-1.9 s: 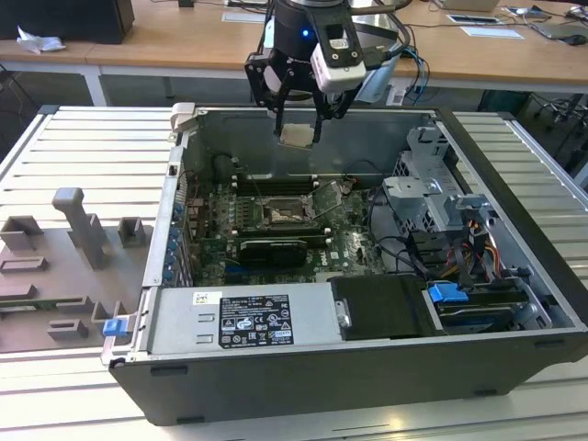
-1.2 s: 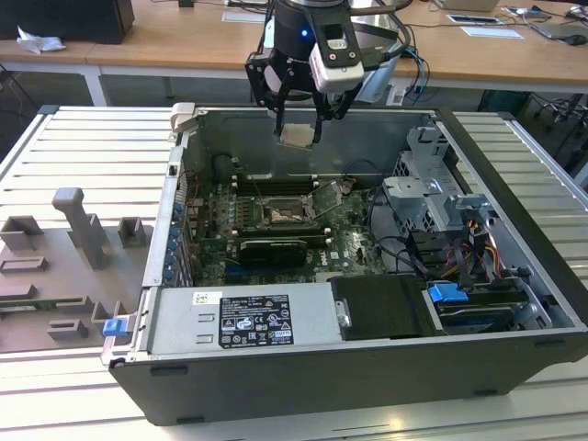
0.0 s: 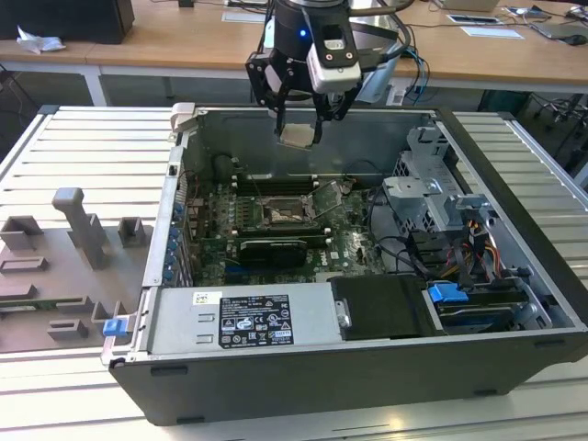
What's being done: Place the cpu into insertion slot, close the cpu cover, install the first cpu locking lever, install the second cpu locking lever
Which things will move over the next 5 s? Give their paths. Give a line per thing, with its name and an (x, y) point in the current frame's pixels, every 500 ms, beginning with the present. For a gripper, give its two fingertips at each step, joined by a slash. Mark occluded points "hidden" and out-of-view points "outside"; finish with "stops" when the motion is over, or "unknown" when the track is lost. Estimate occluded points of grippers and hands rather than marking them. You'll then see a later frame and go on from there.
gripper: (315, 143)/(283, 136) (315, 143)/(284, 136) (315, 144)/(284, 136) (316, 145)/(286, 136) (316, 147)/(287, 136) (316, 148)/(288, 136) (317, 149)/(290, 137) (317, 151)/(291, 137) stops

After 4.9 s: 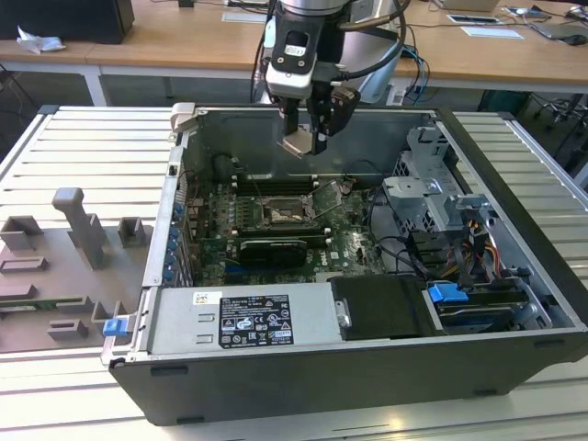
gripper: (317, 155)/(293, 140) (316, 156)/(294, 141) (316, 158)/(295, 142) (316, 159)/(296, 142) (315, 161)/(297, 143) (315, 162)/(298, 144) (314, 163)/(299, 145) stops

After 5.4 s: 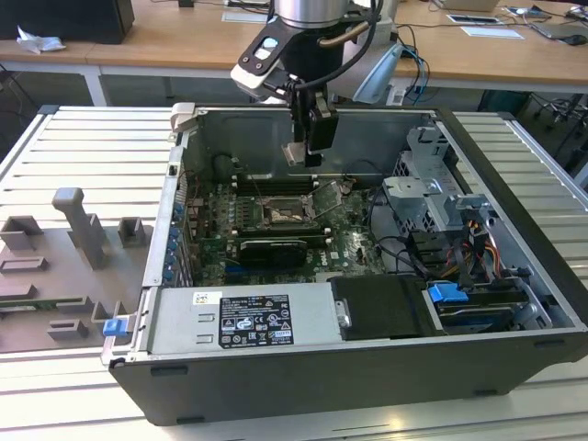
square silver CPU: (300, 153) (300, 154) (300, 154) (300, 158) (300, 162) (300, 166) (300, 169) (299, 173) (298, 177) (297, 181) (296, 184)
gripper: (312, 168)/(303, 148) (311, 169)/(303, 149) (311, 171)/(304, 151) (310, 174)/(304, 154) (309, 178)/(305, 158) (308, 182)/(305, 162) (308, 185)/(304, 165) (307, 188)/(304, 168) (306, 193)/(304, 173) (305, 198)/(302, 178) (305, 201)/(301, 181)

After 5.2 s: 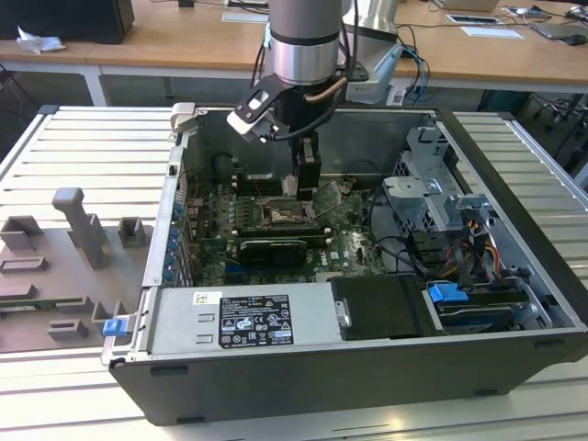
square silver CPU: (296, 186) (296, 188) (295, 190) (295, 191) (295, 192) (294, 193) (294, 194) (294, 195) (294, 195) (293, 197) (291, 199)
gripper: (305, 202)/(301, 182) (305, 204)/(301, 184) (304, 206)/(300, 187) (304, 207)/(300, 187) (304, 208)/(300, 188) (303, 209)/(299, 189) (303, 209)/(299, 190) (303, 210)/(299, 190) (303, 210)/(299, 191) (302, 211)/(298, 192) (298, 214)/(295, 195)

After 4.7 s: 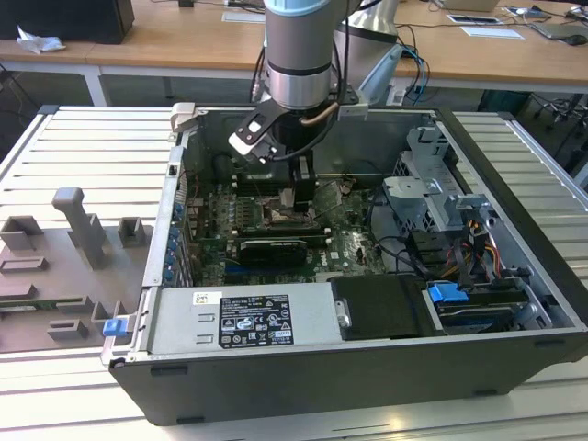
square silver CPU: (293, 198) (289, 200) (286, 203) stops
gripper: (301, 213)/(297, 194) (297, 215)/(294, 196) (292, 218)/(289, 199) (291, 218)/(288, 200) (290, 222)/(287, 203) stops

